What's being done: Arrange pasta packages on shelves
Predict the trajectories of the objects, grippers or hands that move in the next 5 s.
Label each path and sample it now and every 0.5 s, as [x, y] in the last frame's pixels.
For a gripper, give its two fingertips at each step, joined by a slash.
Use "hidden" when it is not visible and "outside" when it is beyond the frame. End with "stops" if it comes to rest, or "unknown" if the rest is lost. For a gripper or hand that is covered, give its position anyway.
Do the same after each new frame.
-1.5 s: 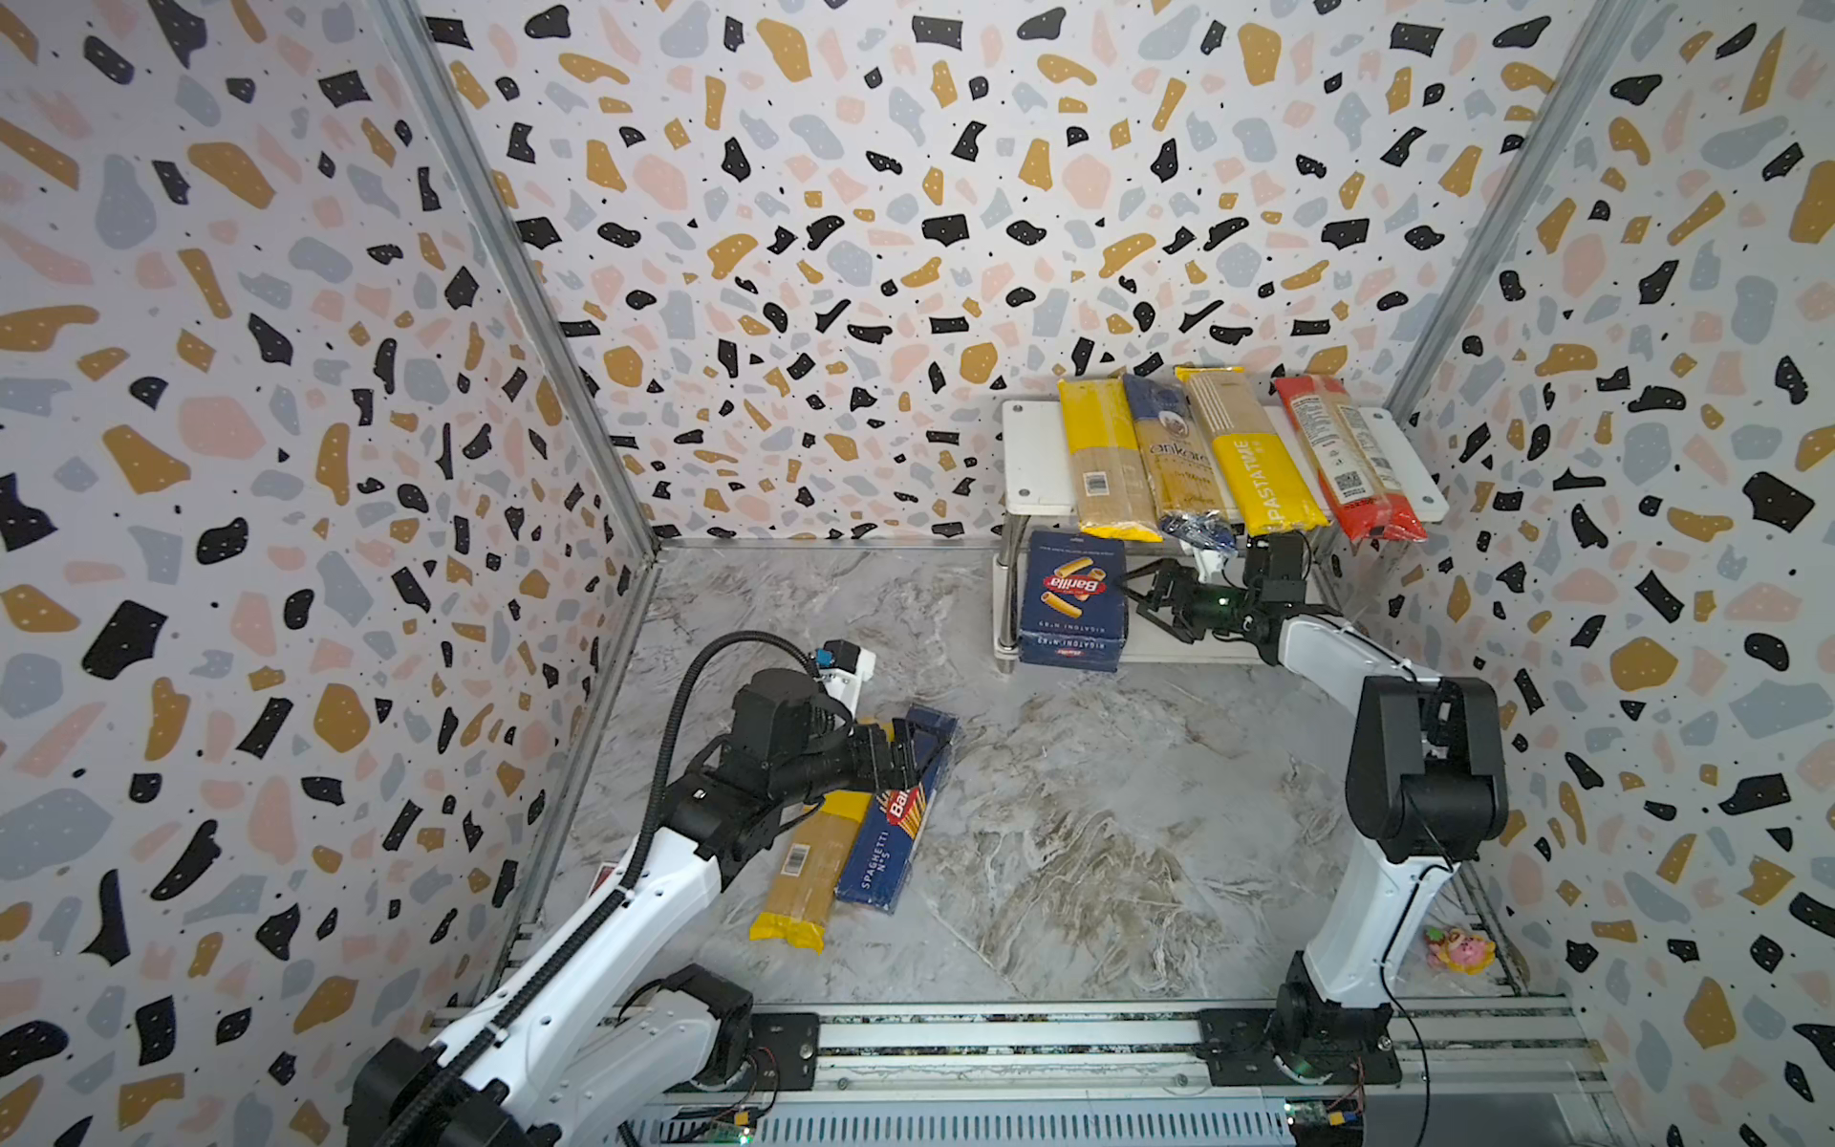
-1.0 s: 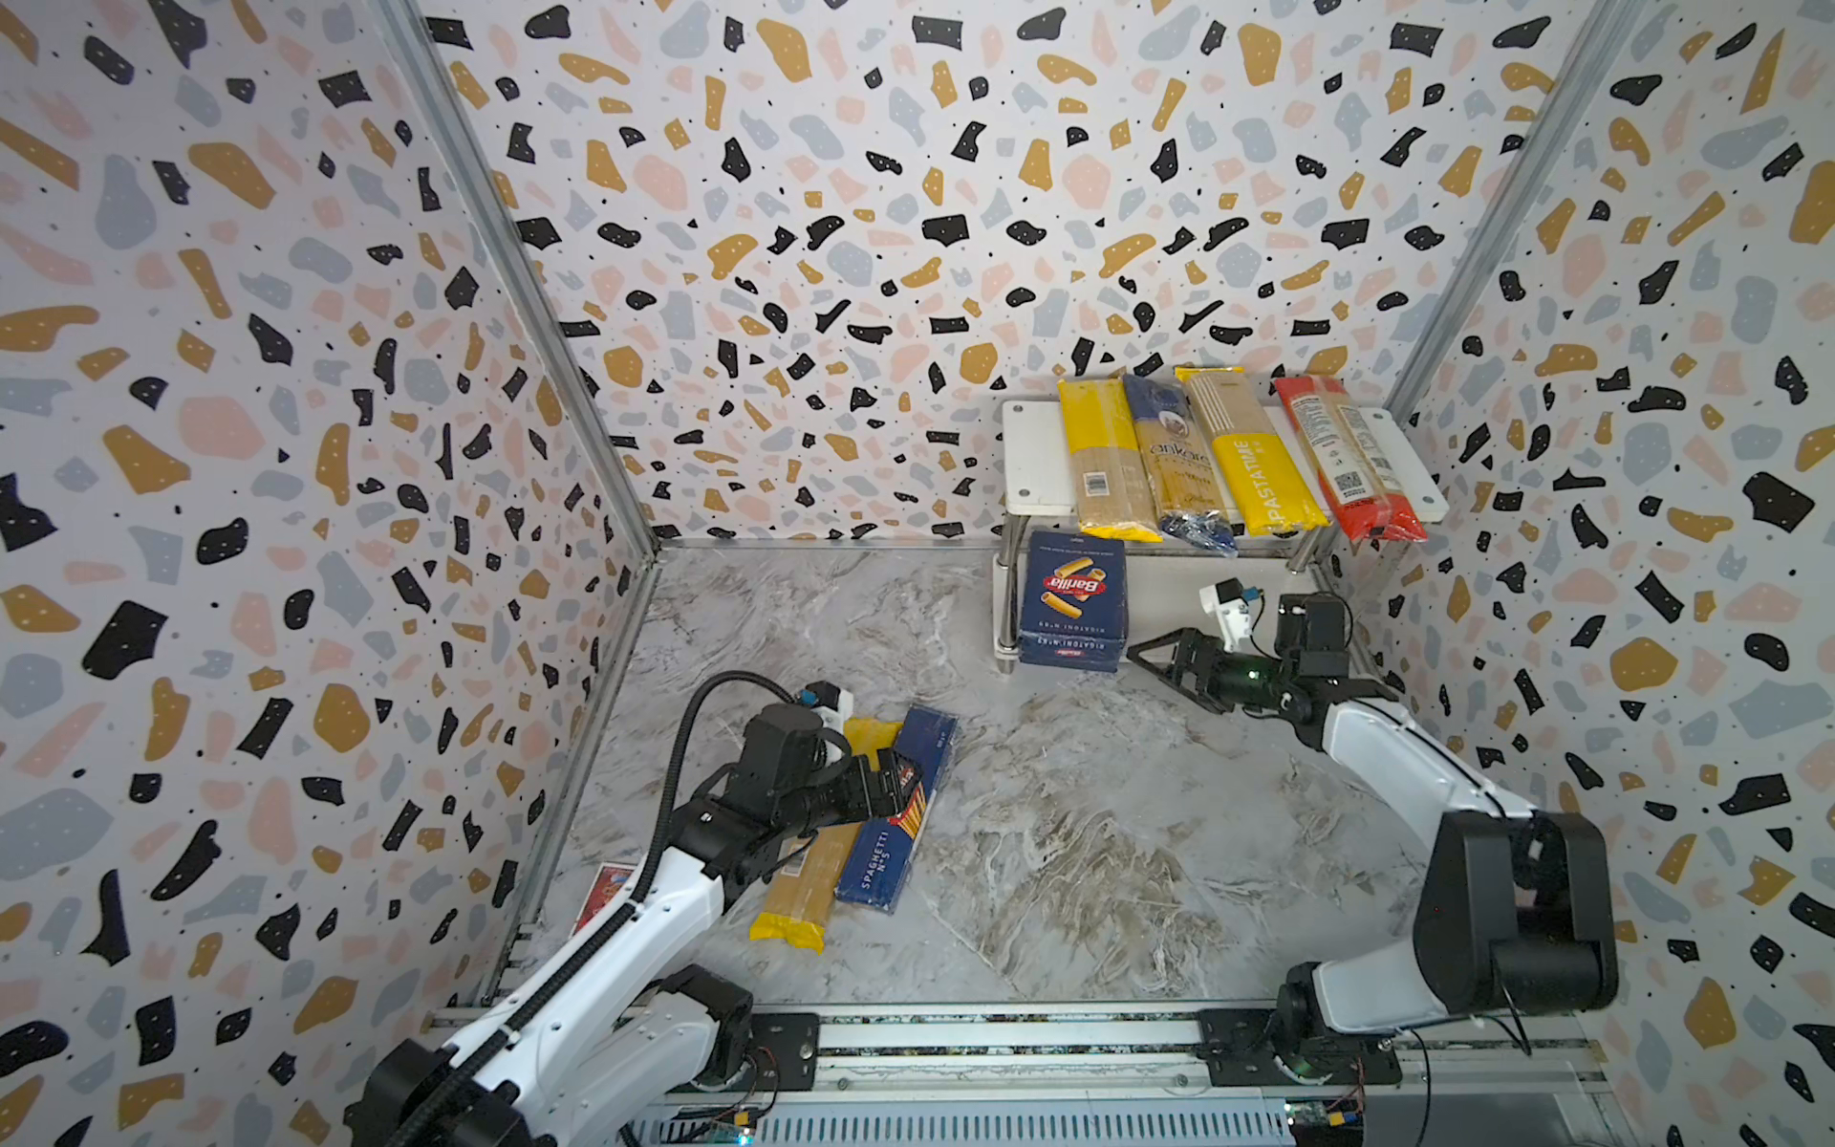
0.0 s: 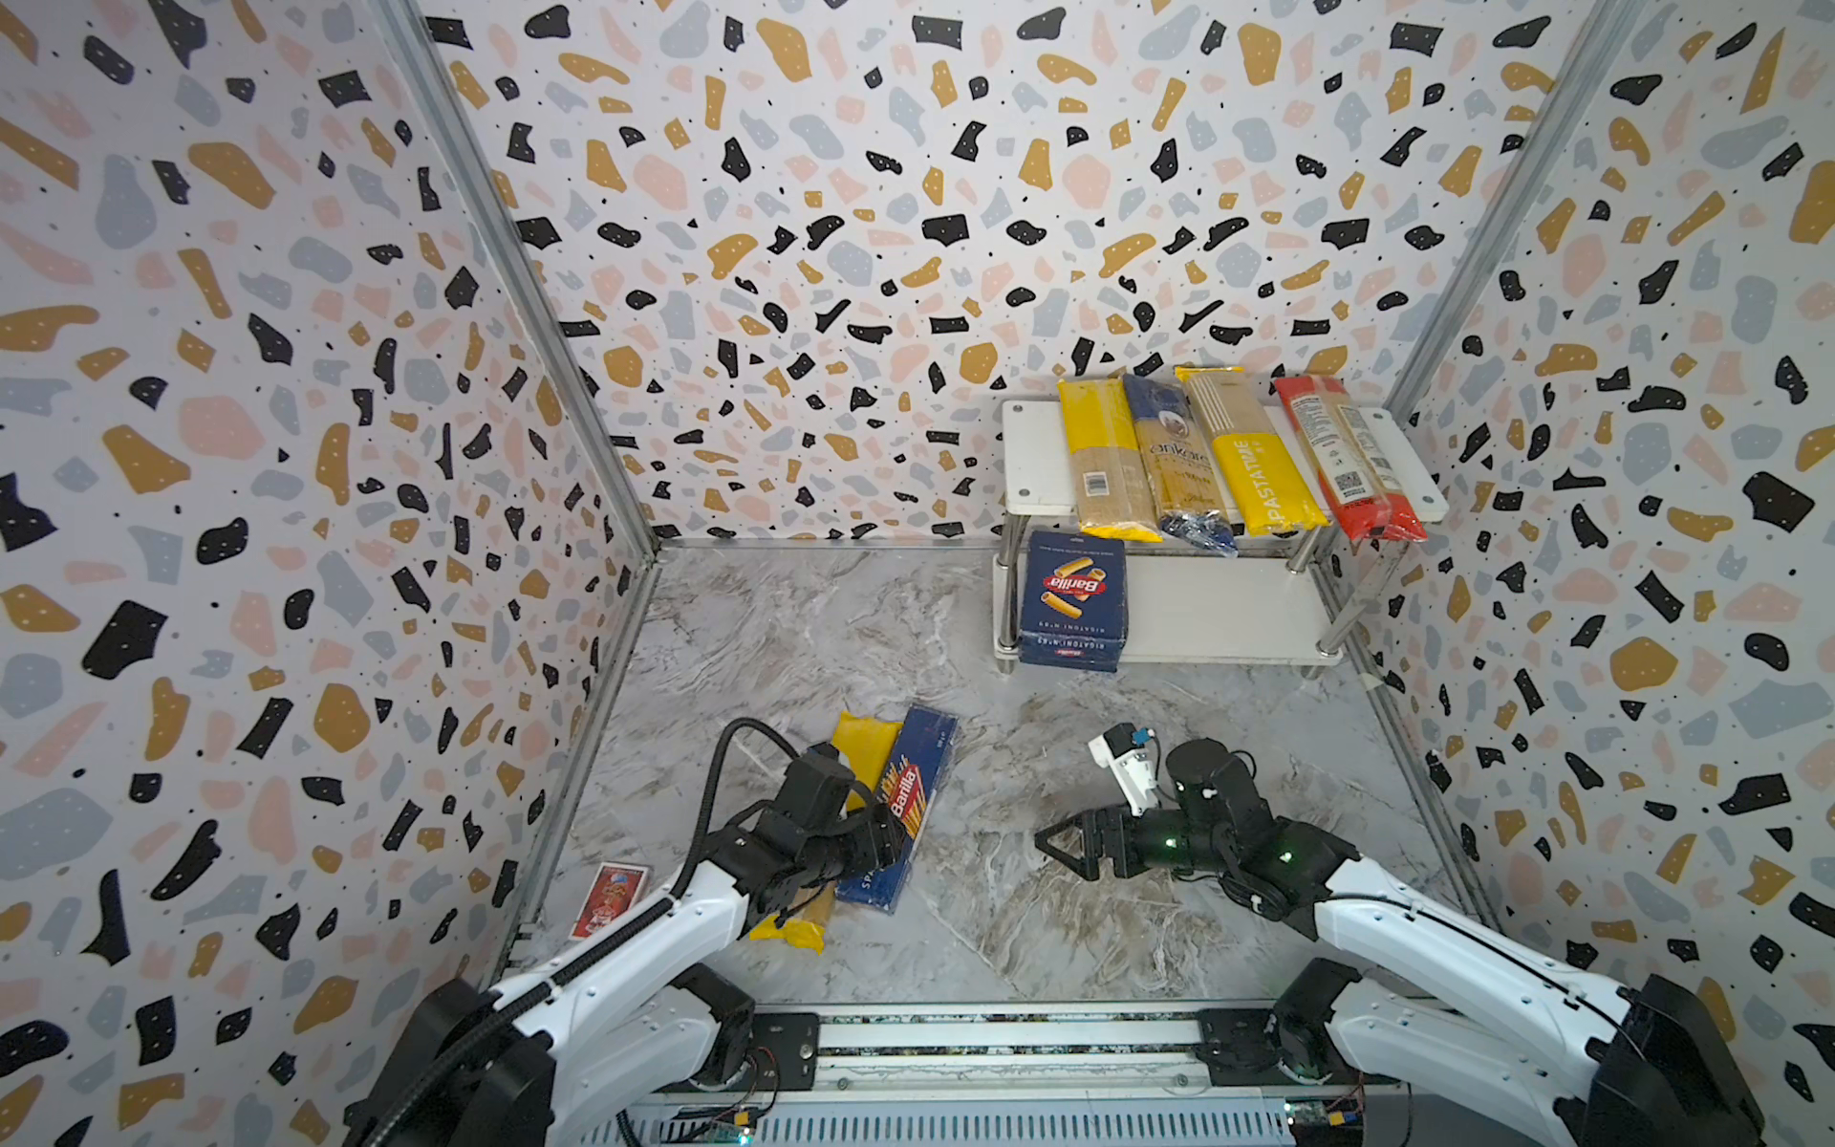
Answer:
narrow blue spaghetti box: [897, 809] [925, 804] [952, 800] [975, 794] [975, 794] [978, 794] [981, 794] [1012, 797] [1084, 804] [1160, 785] [1194, 725]
robot's left gripper: [852, 848]/[904, 833] [862, 838]/[917, 827] [934, 842]/[989, 838] [957, 807]/[1023, 808] [833, 805]/[905, 793] [811, 813]/[884, 801] [822, 814]/[894, 804] [825, 812]/[896, 802] [840, 809]/[911, 800] [854, 783]/[925, 779] [875, 753]/[949, 756]
robot's right gripper: [1037, 841]/[1079, 829] [1039, 846]/[1081, 834] [1058, 849]/[1106, 839] [1076, 850]/[1134, 843] [1003, 850]/[1066, 825] [974, 860]/[1036, 828] [986, 855]/[1025, 832] [1016, 866]/[1040, 852] [1087, 874]/[1113, 864] [1164, 853]/[1193, 852] [1182, 786]/[1211, 788]

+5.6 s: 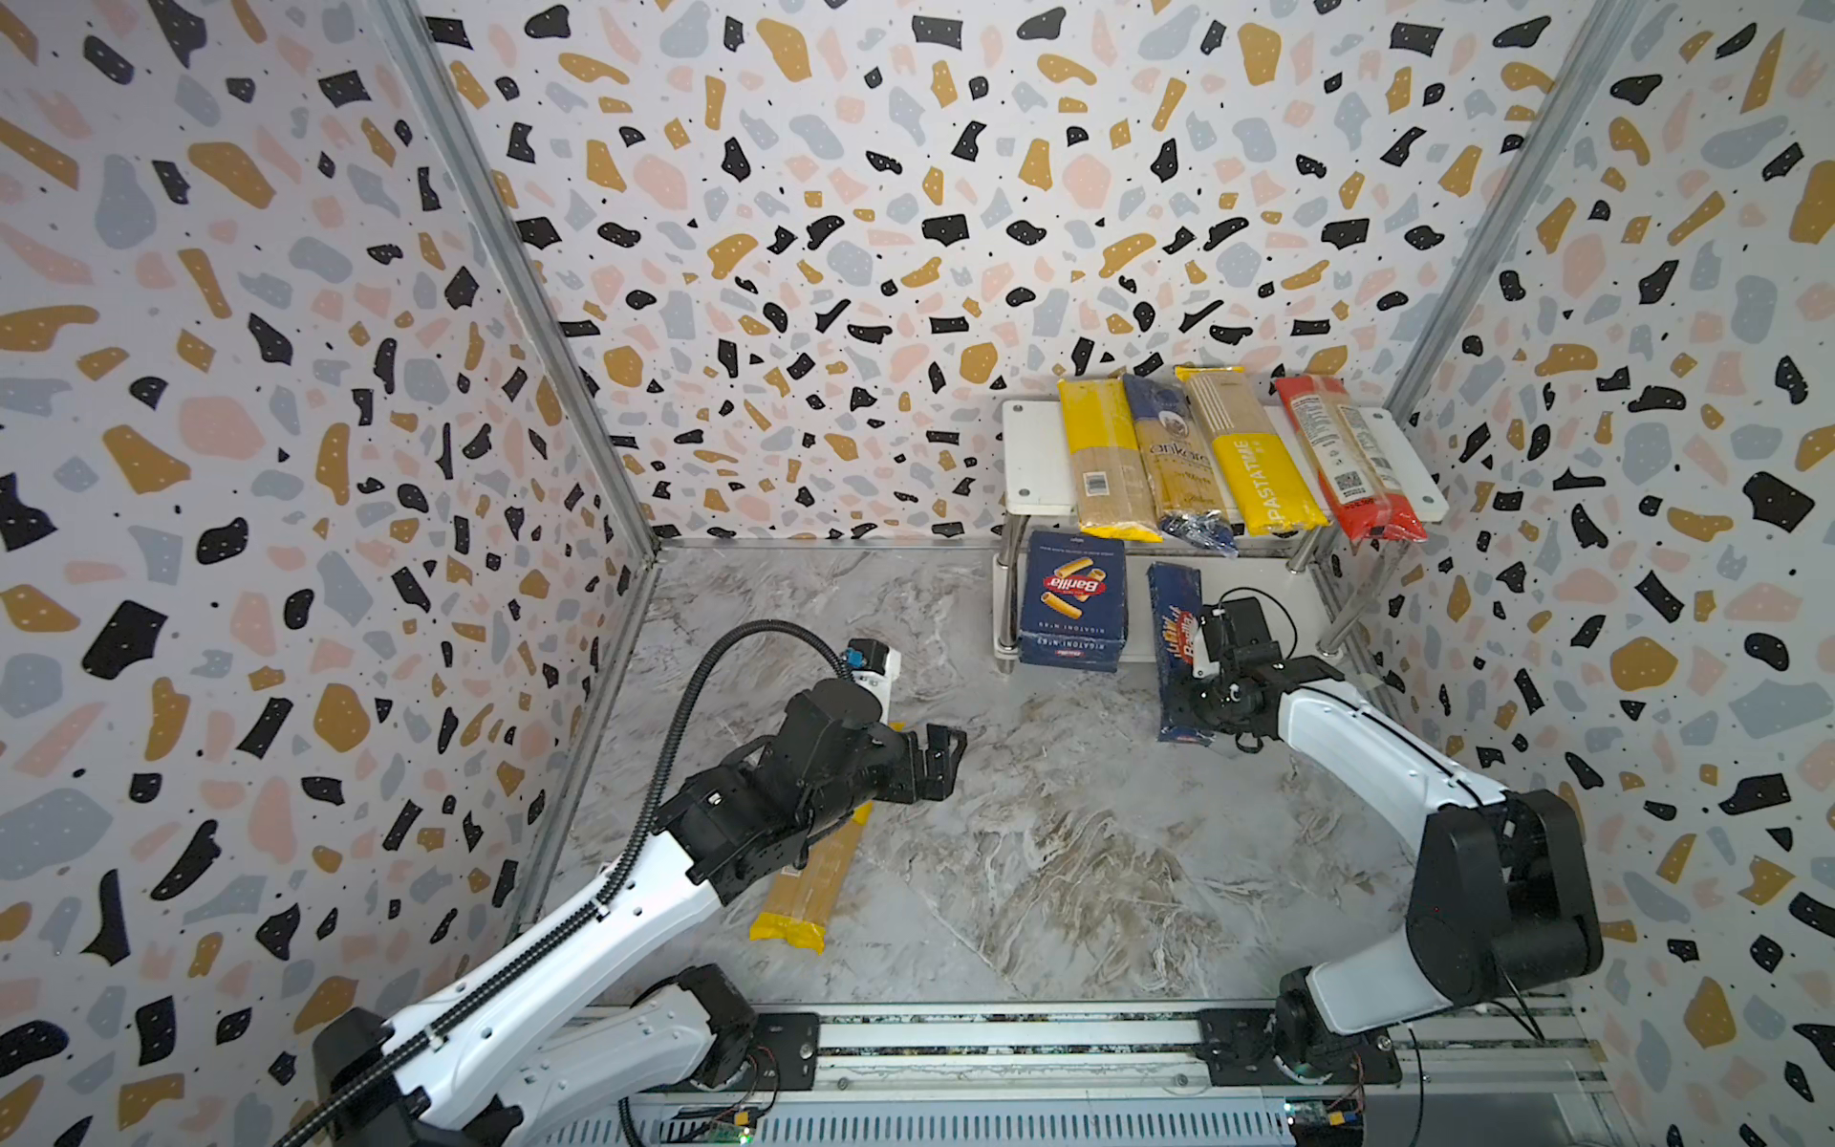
narrow blue spaghetti box: [1181, 651] [1170, 618] [1165, 607] stops
yellow spaghetti bag: [829, 832] [829, 832] [829, 832] [829, 832] [829, 832] [829, 832] [881, 818] [952, 800] stops
robot's left gripper: [888, 732]/[963, 738] [875, 720]/[949, 723] [872, 720]/[946, 722] [858, 734]/[932, 734] [809, 793]/[883, 779] [788, 835]/[860, 815] [863, 835]/[914, 823] [943, 828]/[995, 819] [841, 810]/[912, 787] [774, 815]/[847, 786] [768, 813]/[842, 784]
robot's right gripper: [1169, 702]/[1195, 705] [1159, 650]/[1183, 654] [1150, 637]/[1183, 642] [1145, 623]/[1196, 631] [1128, 691]/[1188, 694] [1091, 747]/[1145, 739] [1091, 770]/[1143, 761] [1096, 786]/[1149, 777] [1019, 847]/[1073, 821] [954, 846]/[1010, 809] [949, 844]/[995, 808]

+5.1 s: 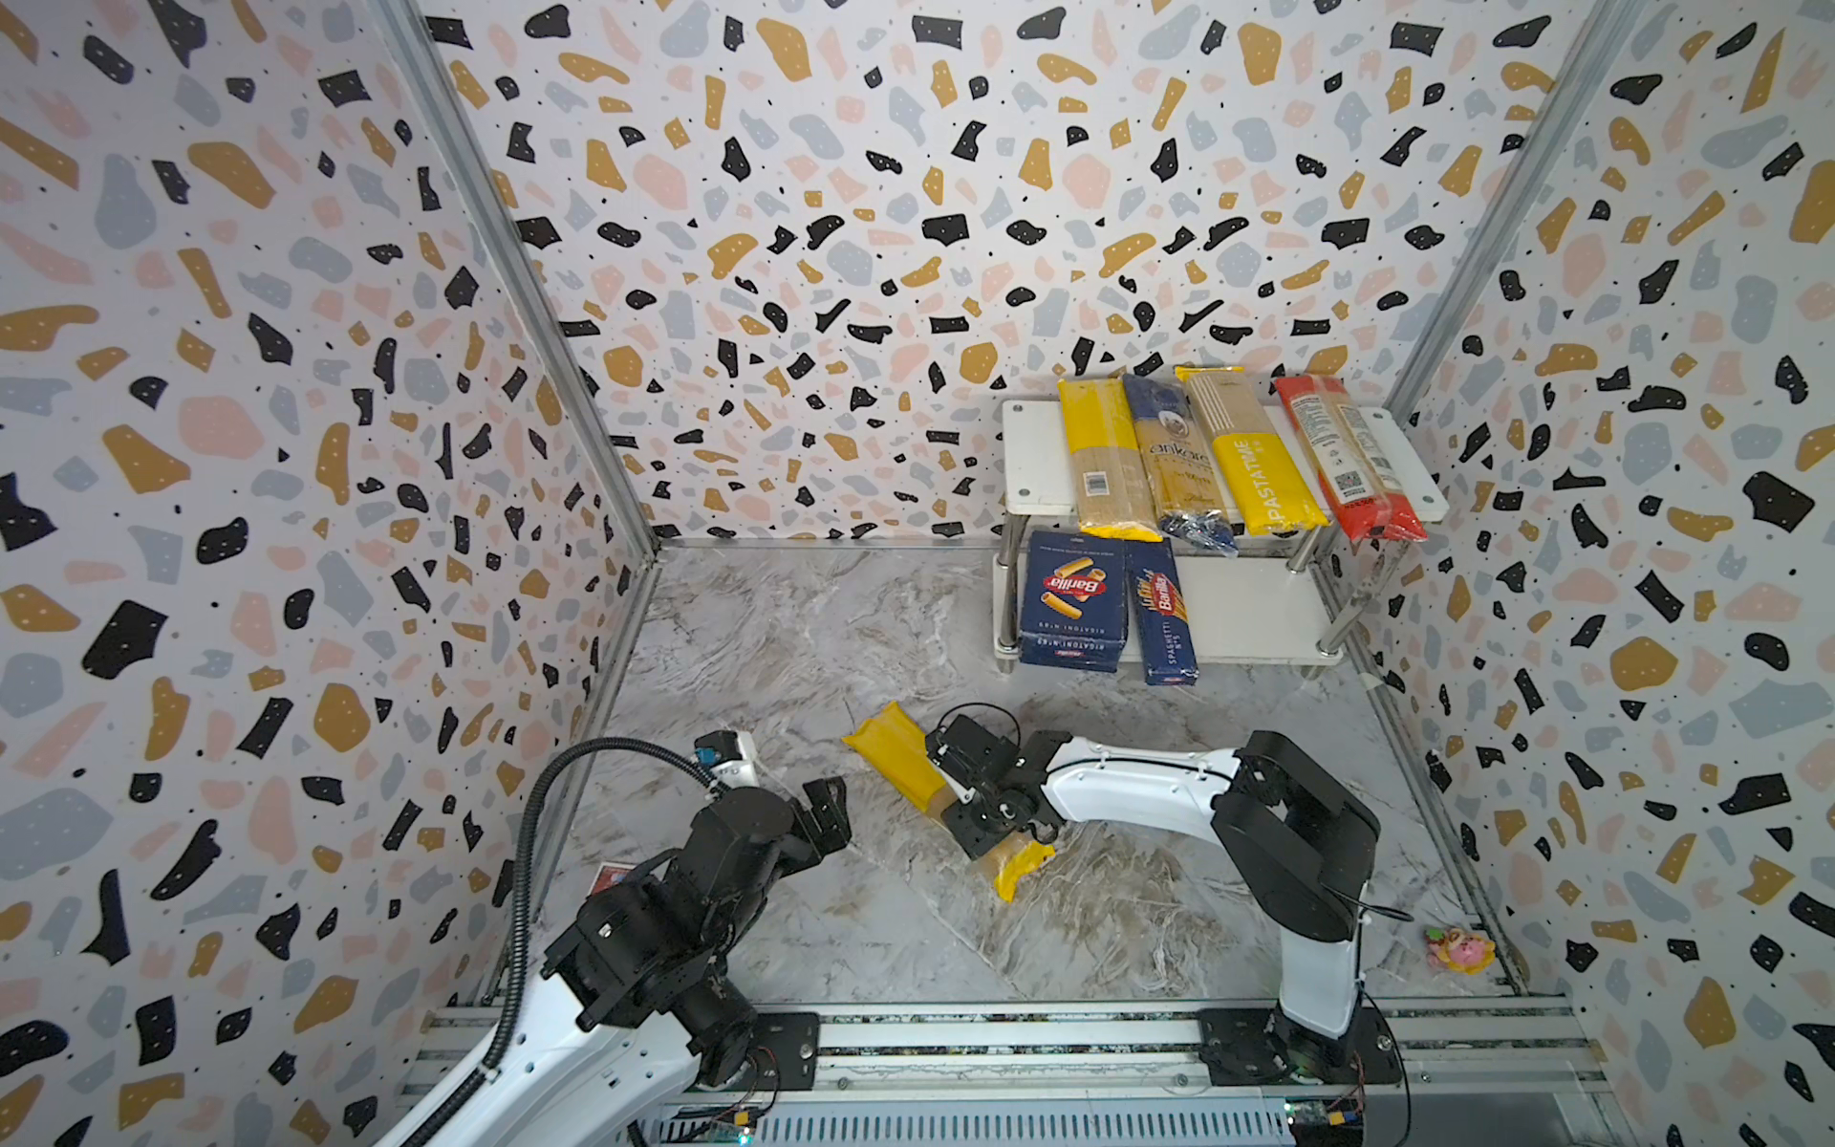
yellow spaghetti bag: [952, 800] [997, 823] [1069, 797] [1178, 763] [1227, 711] [1242, 665] [1258, 638] [1251, 614] [1243, 602] stops
robot's left gripper: [767, 812]/[842, 783] [785, 802]/[860, 781] [850, 770]/[922, 758] [885, 736]/[955, 728] [903, 718]/[974, 712] [912, 713]/[984, 711] [901, 699]/[973, 696] [893, 694]/[965, 691] [890, 692]/[962, 688] [893, 695]/[964, 693] [872, 694]/[945, 690]
robot's right gripper: [956, 839]/[988, 814] [994, 851]/[1010, 839] [1076, 830]/[1094, 823] [1173, 796]/[1193, 795] [1220, 746]/[1241, 747] [1232, 699]/[1252, 703] [1249, 672]/[1268, 677] [1236, 643]/[1253, 649] [1235, 619]/[1252, 624] [1231, 600]/[1265, 611] [1228, 605]/[1279, 621]

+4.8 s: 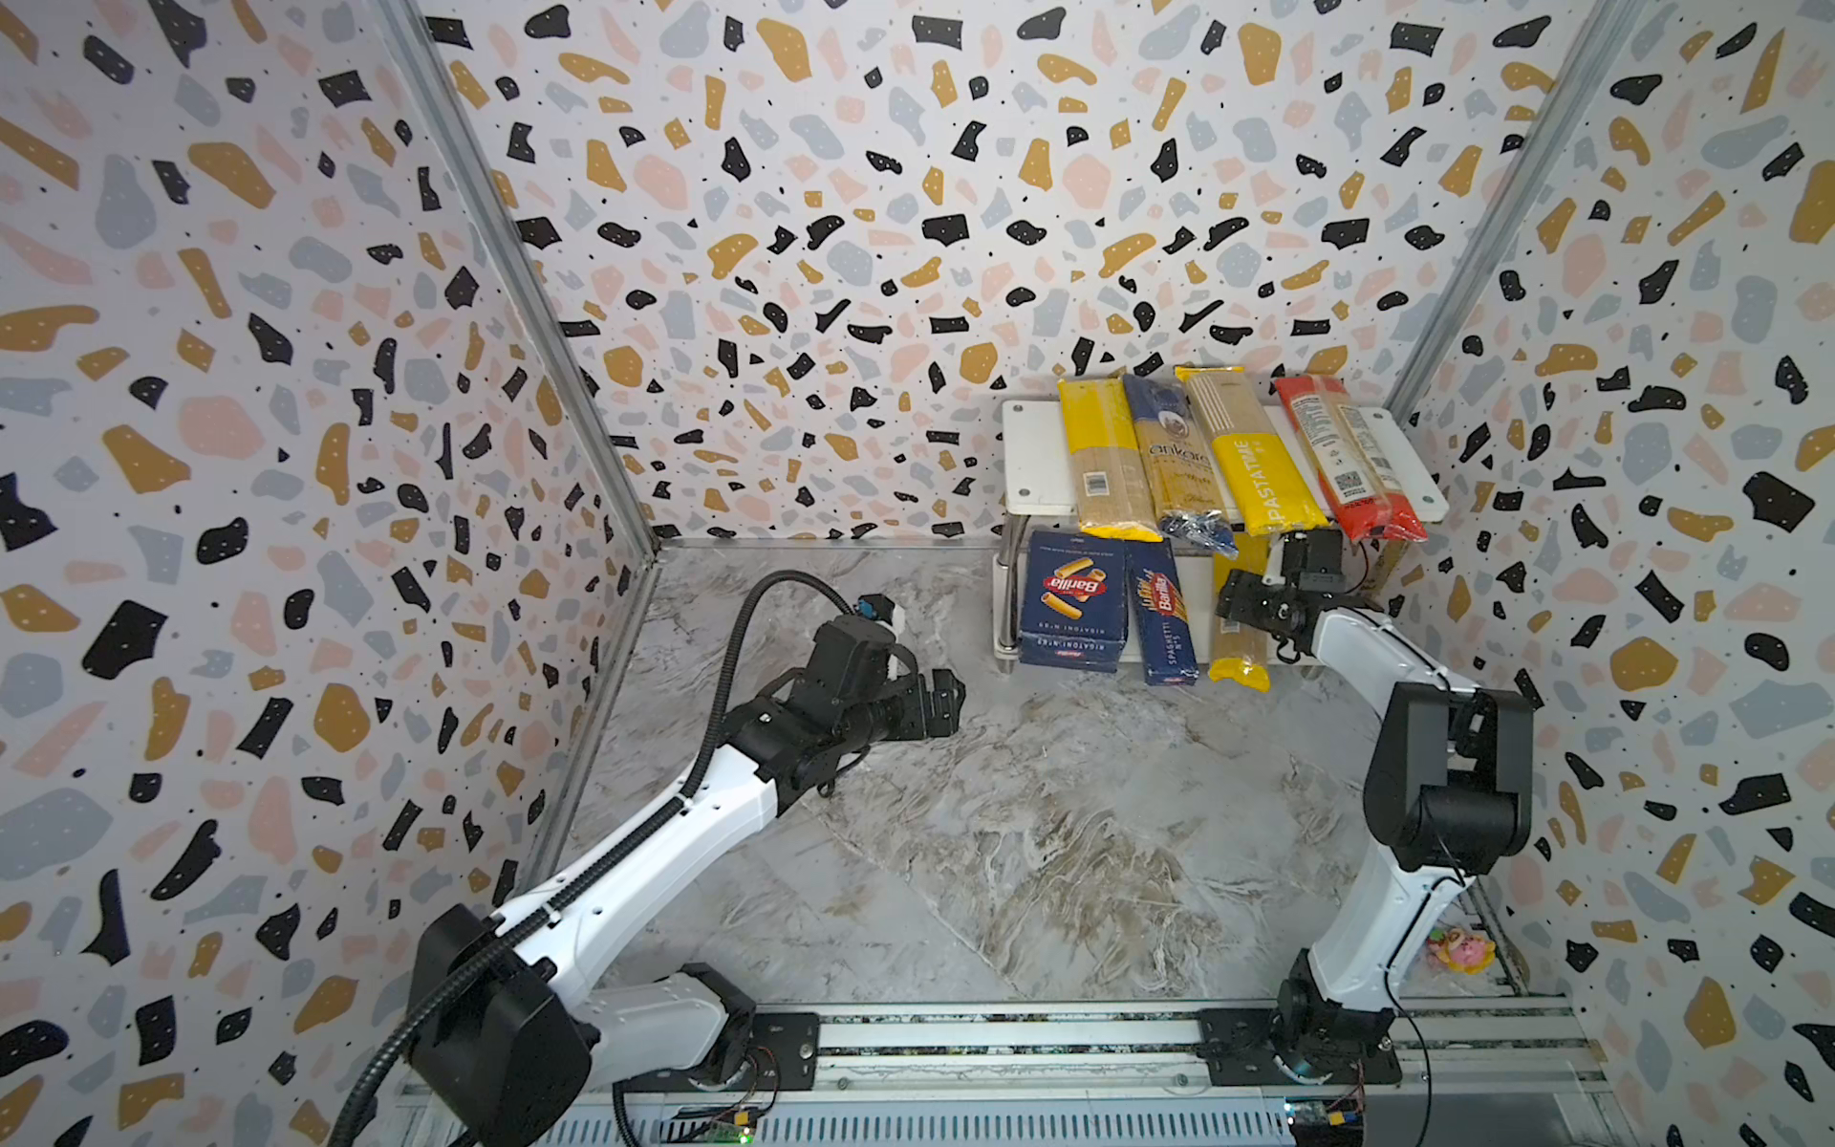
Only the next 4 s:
robot's left gripper: [891, 694]/[963, 691] [812, 712]/[890, 701] [738, 724]/[823, 705] [674, 759]/[755, 726] [668, 754]/[745, 723] [662, 733]/[737, 703] stops
robot's right gripper: [1224, 591]/[1271, 606] [1228, 638]/[1287, 657] [1185, 708]/[1258, 706] [1197, 729]/[1273, 730] [1225, 715]/[1300, 724] [1206, 701]/[1278, 703] stops

